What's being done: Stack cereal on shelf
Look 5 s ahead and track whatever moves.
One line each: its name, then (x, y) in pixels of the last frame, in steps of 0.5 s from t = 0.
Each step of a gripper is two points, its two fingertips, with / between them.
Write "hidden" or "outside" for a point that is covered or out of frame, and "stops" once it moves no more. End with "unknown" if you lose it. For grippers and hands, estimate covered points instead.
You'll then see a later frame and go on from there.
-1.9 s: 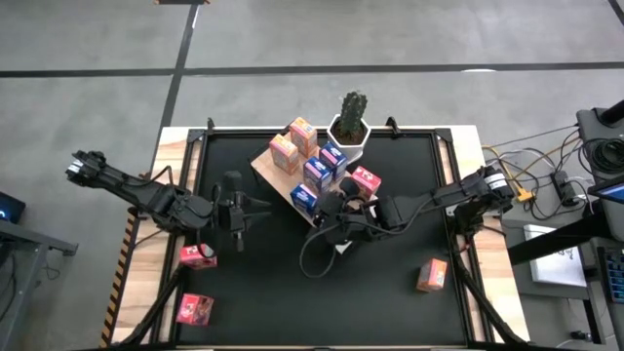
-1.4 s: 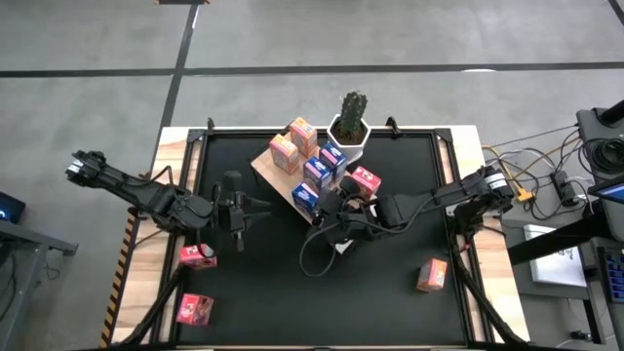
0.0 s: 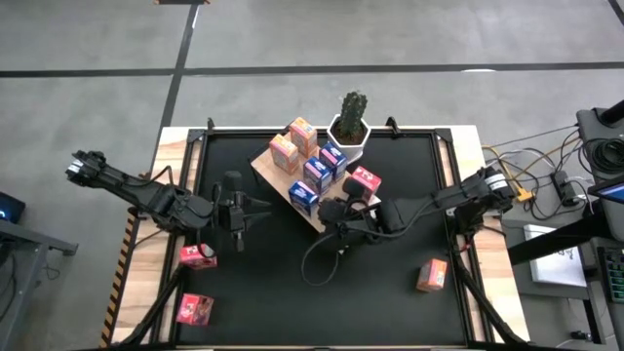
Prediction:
left gripper: (271, 204)/(271, 214) (271, 204)/(271, 214) (272, 205)/(272, 214) (279, 203)/(279, 211) (283, 194)/(284, 201) (284, 192)/(285, 199) (282, 196)/(283, 202) stops
right gripper: (316, 214)/(320, 206) (311, 213)/(315, 205) (307, 212)/(311, 204) (306, 212)/(310, 204) (306, 212)/(310, 204) (306, 212)/(310, 204) (320, 209)/(324, 203) (353, 220)/(359, 212) (384, 266)/(395, 248) (413, 284)/(420, 260) (421, 286)/(427, 263)

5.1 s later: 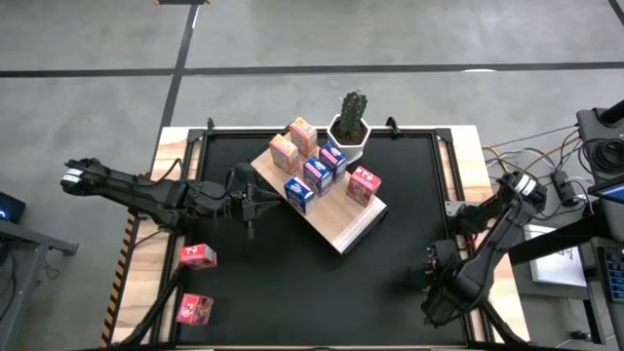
orange cereal box: hidden hidden hidden (413, 270) (378, 257) (348, 244) (330, 243) (322, 246) stops
left gripper: (281, 196)/(281, 203) (281, 196)/(281, 203) (280, 198)/(280, 204) (279, 203)/(279, 209) (282, 221)/(282, 228) (287, 229)/(287, 238) (300, 233)/(297, 250) (314, 236)/(310, 260) (315, 231)/(313, 255) stops
right gripper: (421, 287)/(428, 263) (421, 285)/(427, 265) (417, 283)/(423, 265) (408, 278)/(415, 263) (382, 266)/(387, 255) (355, 251)/(359, 238) (339, 251)/(342, 236) (331, 253)/(333, 238) (330, 252)/(332, 236) stops

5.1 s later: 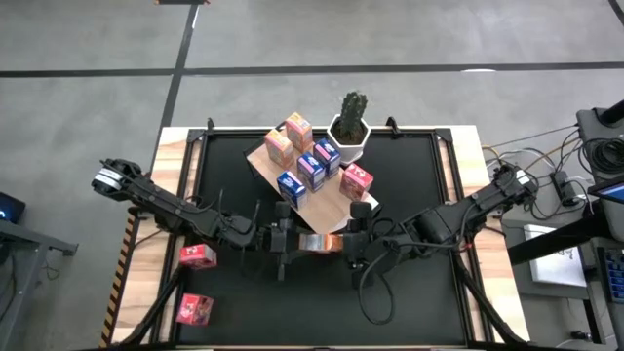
orange cereal box: (321, 243) (319, 257) (305, 259) (301, 256) (297, 249) (279, 217) (257, 172) (260, 162) (263, 163) (266, 165) (268, 166)
left gripper: (318, 233)/(316, 253) (311, 246)/(308, 263) (296, 247)/(292, 265) (291, 243)/(288, 262) (287, 237)/(285, 256) (268, 207)/(268, 224) (243, 167)/(250, 181) (246, 161)/(254, 174) (251, 162)/(259, 175) (255, 163)/(264, 176) (259, 163)/(267, 177)
right gripper: (329, 255)/(331, 231) (344, 245)/(343, 222) (335, 252)/(335, 231) (320, 255)/(320, 234) (310, 258)/(310, 238) (319, 251)/(320, 231) stops

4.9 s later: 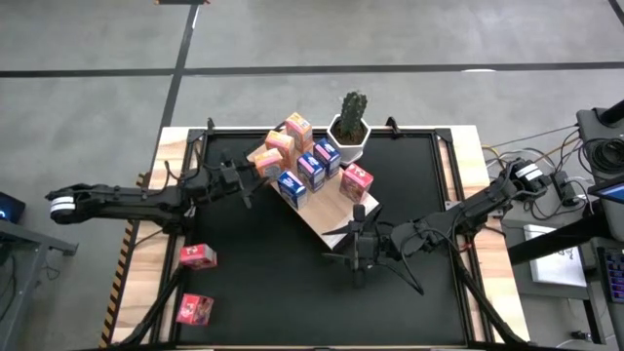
left gripper: (259, 164)/(268, 177) (255, 161)/(261, 176) (251, 159)/(254, 174) (250, 163)/(254, 176) (251, 172)/(258, 181) (251, 181)/(263, 185) (250, 179)/(261, 182) (249, 175)/(257, 177) (250, 170)/(258, 175) (252, 165)/(262, 173) (250, 160)/(263, 176)
right gripper: (321, 254)/(321, 234) (321, 254)/(321, 234) (321, 254)/(321, 234) (322, 252)/(322, 233) (324, 248)/(324, 230) (326, 245)/(326, 228) stops

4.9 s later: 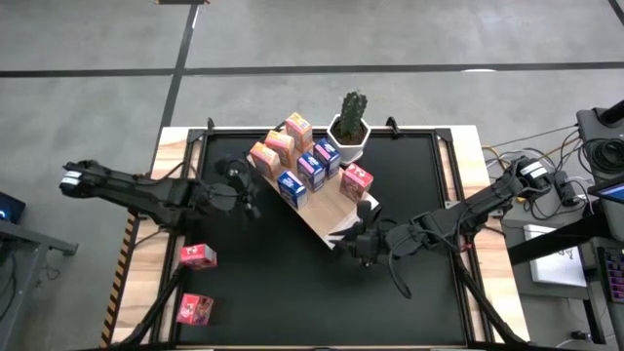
left gripper: (250, 160)/(261, 175) (252, 160)/(268, 180) (258, 150)/(262, 170) (269, 140)/(266, 158) (275, 134)/(269, 151) (279, 131)/(269, 147) (285, 136)/(275, 146) (291, 140)/(281, 146) (288, 136)/(279, 143) (281, 129)/(274, 140) (279, 129)/(272, 141)

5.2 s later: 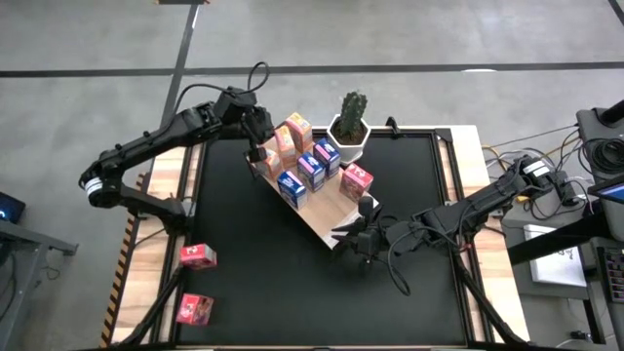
left gripper: (279, 131)/(272, 142) (277, 131)/(271, 142) (281, 130)/(274, 142) (279, 131)/(272, 143) (280, 135)/(273, 144) (287, 148)/(278, 153) (290, 154)/(282, 157) (290, 151)/(282, 157) (290, 150)/(282, 156) (290, 148)/(282, 154) (289, 145)/(281, 151)

